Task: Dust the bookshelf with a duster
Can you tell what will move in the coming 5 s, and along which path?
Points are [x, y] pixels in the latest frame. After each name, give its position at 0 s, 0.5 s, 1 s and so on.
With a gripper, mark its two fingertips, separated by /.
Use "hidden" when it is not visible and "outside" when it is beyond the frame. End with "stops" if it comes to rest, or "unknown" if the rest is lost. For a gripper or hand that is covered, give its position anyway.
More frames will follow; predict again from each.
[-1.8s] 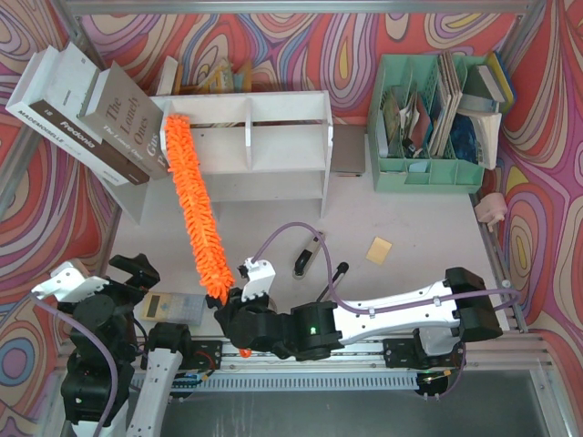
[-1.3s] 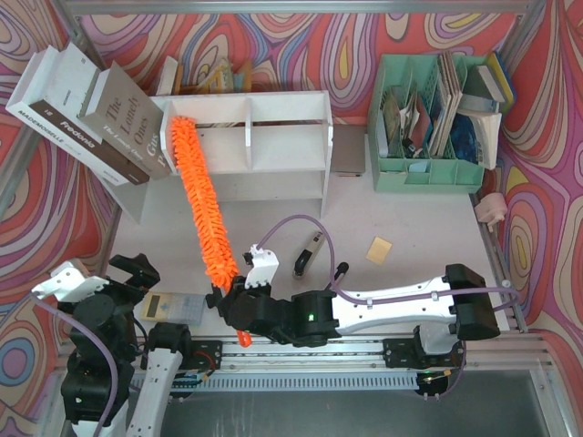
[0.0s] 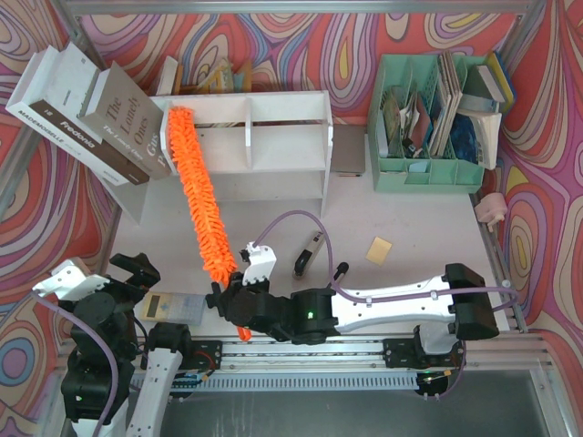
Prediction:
orange duster: [207, 210] [205, 210] [226, 212] [221, 214] [227, 213] [243, 210] [249, 207] [241, 209] [223, 213] stops
robot's right gripper: [218, 297]/[227, 295] [218, 296]/[227, 294] [229, 300]/[238, 299] [235, 300]/[243, 299] [222, 304]/[231, 303] [247, 296]/[256, 296] [247, 296]/[257, 295] [245, 296]/[254, 295] [230, 301]/[239, 299] [230, 299]/[239, 298] [238, 296]/[247, 295]

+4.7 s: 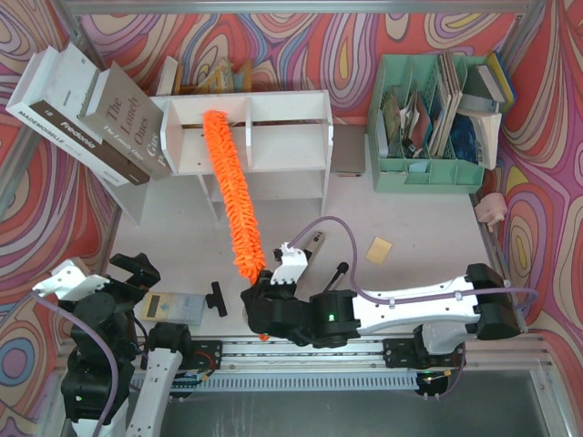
orange duster: [238, 210] [216, 216] [223, 205] [238, 200] [273, 164] [277, 186] [277, 204] [286, 212] [302, 207] [276, 209] [273, 210]
robot's right gripper: [243, 293]/[252, 293] [227, 301]/[236, 299] [230, 294]/[239, 292] [247, 286]/[256, 285] [264, 264]/[272, 263] [273, 282]/[282, 282] [266, 299]/[275, 299] [281, 295]/[289, 296] [293, 288]/[302, 289] [265, 296]/[274, 296] [282, 290]/[290, 291]

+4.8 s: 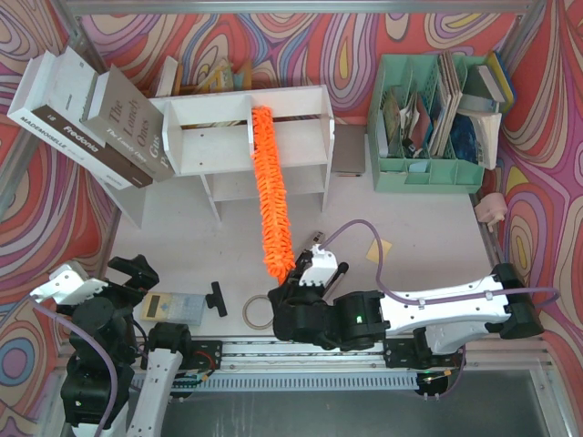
orange duster: [274, 209] [271, 210] [278, 209] [295, 207] [288, 207] [305, 203] [316, 195] [296, 193] [278, 198] [287, 197] [296, 196]
robot's left gripper: [109, 279]/[140, 255] [109, 279]/[140, 255] [109, 279]/[140, 255] [109, 279]/[140, 255] [109, 279]/[140, 255] [109, 279]/[140, 255] [109, 279]/[140, 255] [109, 279]/[140, 255] [116, 274]/[145, 250] [118, 266]/[149, 245] [126, 273]/[157, 253]
robot's right gripper: [271, 293]/[280, 293] [280, 291]/[289, 292] [267, 295]/[276, 295] [287, 289]/[296, 290] [273, 292]/[281, 292] [301, 285]/[309, 287] [301, 275]/[309, 276] [274, 286]/[283, 285] [284, 283]/[293, 283] [284, 283]/[293, 283] [289, 283]/[298, 283]

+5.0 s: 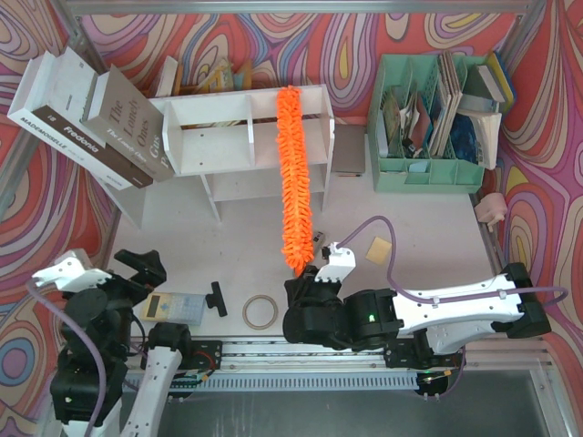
orange duster: [296, 196] [296, 195] [303, 194] [284, 195] [294, 195] [285, 203] [298, 208] [317, 209] [309, 227] [304, 243] [307, 233]
robot's left gripper: [123, 271]/[154, 251] [135, 272]/[166, 255] [142, 270]/[172, 255] stops
robot's right gripper: [288, 283]/[297, 283] [288, 282]/[296, 283] [301, 278]/[310, 280] [267, 285]/[276, 284] [295, 281]/[304, 282] [277, 290]/[286, 290] [281, 301]/[290, 300] [321, 294]/[330, 295] [313, 309]/[322, 308] [320, 343]/[329, 341] [327, 328]/[336, 324]

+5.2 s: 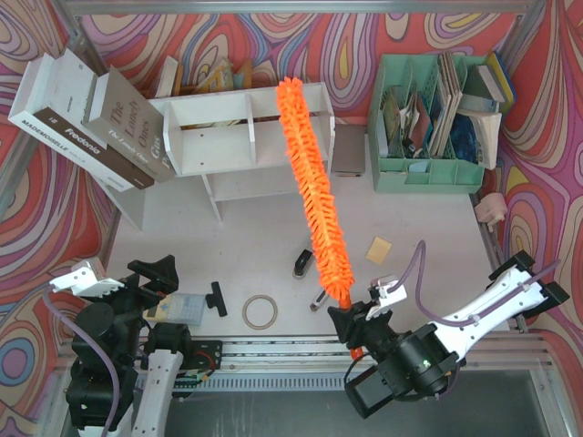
orange duster: [322, 208] [340, 164] [355, 126] [360, 117] [383, 111] [346, 111] [286, 104] [266, 131] [257, 166] [267, 188] [277, 207]
robot's right gripper: [331, 309]/[340, 306] [339, 238]/[349, 238] [344, 233]/[354, 234] [323, 226]/[333, 228] [337, 208]/[347, 212] [318, 227]/[327, 230] [291, 202]/[301, 201] [324, 209]/[332, 203] [336, 206]/[342, 200] [348, 220]/[353, 212] [362, 240]/[366, 232]

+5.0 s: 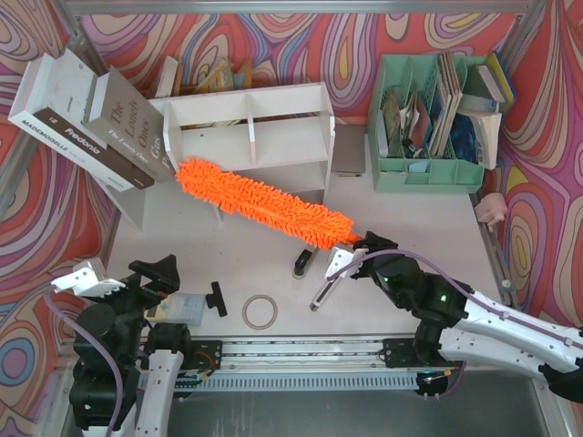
orange duster: [278, 208] [281, 214] [285, 222] [294, 230] [291, 223] [284, 216] [292, 228] [288, 220] [298, 219] [305, 217] [298, 206]
robot's right gripper: [363, 240]/[366, 232] [365, 244]/[369, 236] [371, 252]/[375, 244] [372, 257]/[376, 249] [368, 253]/[371, 245] [365, 244]/[369, 236] [369, 254]/[372, 246] [365, 246]/[369, 238] [369, 251]/[373, 242] [389, 256]/[393, 247] [369, 255]/[374, 247]

